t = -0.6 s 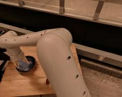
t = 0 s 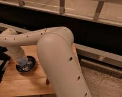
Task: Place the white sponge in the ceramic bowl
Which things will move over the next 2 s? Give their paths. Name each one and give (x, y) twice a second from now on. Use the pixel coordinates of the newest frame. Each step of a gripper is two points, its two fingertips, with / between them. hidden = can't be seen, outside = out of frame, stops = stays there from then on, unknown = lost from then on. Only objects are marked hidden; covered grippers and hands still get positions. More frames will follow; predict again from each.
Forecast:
blue-gray sponge: (22, 62) (23, 61) (24, 59) (25, 59) (26, 64)
robot's right gripper: (22, 63)/(23, 62) (23, 58)/(26, 56) (17, 61)/(28, 55) (18, 62)/(28, 57) (17, 63)/(29, 57)

